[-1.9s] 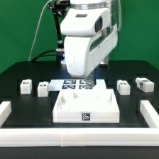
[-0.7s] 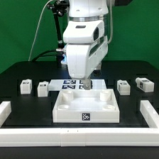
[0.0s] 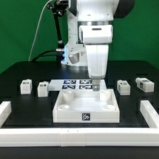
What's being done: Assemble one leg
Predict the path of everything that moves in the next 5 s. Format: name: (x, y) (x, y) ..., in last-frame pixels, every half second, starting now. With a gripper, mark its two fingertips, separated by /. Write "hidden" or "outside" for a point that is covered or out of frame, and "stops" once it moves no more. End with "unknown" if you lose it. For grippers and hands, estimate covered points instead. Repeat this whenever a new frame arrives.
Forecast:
white square tabletop: (86, 105) (86, 105) (86, 106) (85, 106) (85, 107) (85, 107) (93, 110) (103, 115) (110, 117) (115, 118) (115, 118)
gripper: (96, 90)/(94, 82) (95, 90)/(94, 82) (94, 92)/(93, 85) (90, 99)/(91, 92) (90, 96)/(90, 95) (90, 96)/(90, 95) (95, 98)/(95, 97) (109, 103)/(109, 102) (114, 105)/(114, 104) (114, 106)/(114, 104) (115, 110)/(113, 100)

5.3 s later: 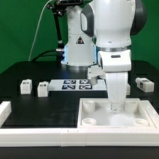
gripper: (115, 110)/(112, 100) (112, 95)/(113, 86) (109, 85)/(112, 77) (105, 84)/(117, 77) (117, 79)/(137, 77) (127, 77)/(148, 75) (127, 75)/(147, 74) (131, 77)/(150, 76) (133, 79)/(152, 79) (135, 82)/(153, 82) (135, 84)/(153, 83)

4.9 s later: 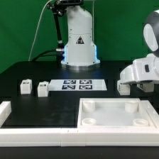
white table leg with tags: (145, 85) (143, 84) (141, 84) (141, 76) (141, 69) (140, 66) (135, 63) (135, 65) (136, 67) (140, 75) (145, 88)
gripper: (135, 84)/(153, 83) (139, 84)/(148, 83) (140, 84)/(148, 83) (137, 65)/(145, 65) (140, 68)/(149, 67) (133, 61)/(143, 61) (130, 57)/(140, 56) (130, 56)/(140, 55) (129, 59)/(139, 59) (134, 65)/(145, 64) (135, 84)/(147, 83)

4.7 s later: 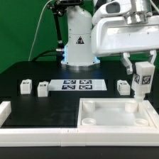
white table leg with tags: (143, 80) (147, 93) (145, 97) (143, 101) (143, 104) (143, 106) (142, 107) (142, 107) (143, 107) stops
gripper: (135, 73)/(147, 71) (138, 86)/(150, 84) (135, 91)/(146, 89) (135, 93)/(147, 92) (136, 100)/(147, 99) (130, 101)/(154, 98) (129, 101)/(155, 98) (128, 95)/(154, 92) (129, 102)/(154, 96) (130, 103)/(155, 97) (137, 100)/(152, 97)

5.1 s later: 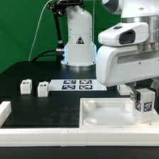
white table leg with tags: (144, 107) (143, 107) (143, 107) (142, 107) (143, 107) (144, 108) (144, 108) (144, 107) (145, 107) (142, 107) (140, 107)
gripper: (138, 100)/(150, 97) (137, 99)/(150, 98) (136, 99)/(150, 100) (138, 98)/(150, 101) (134, 97)/(156, 102) (131, 99)/outside (133, 101)/outside (137, 103)/outside (141, 102)/(152, 99) (135, 101)/(149, 100) (135, 100)/(147, 101)

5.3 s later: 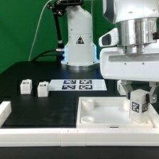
gripper: (135, 100)/(147, 101) (129, 98)/outside (125, 101)/(154, 98) (128, 102)/(144, 99) (131, 101)/(144, 100) (135, 100)/(148, 102) (137, 99)/(146, 102) (132, 97)/(154, 103) (127, 99)/(158, 99) (127, 101)/(155, 97) (134, 101)/(146, 99)

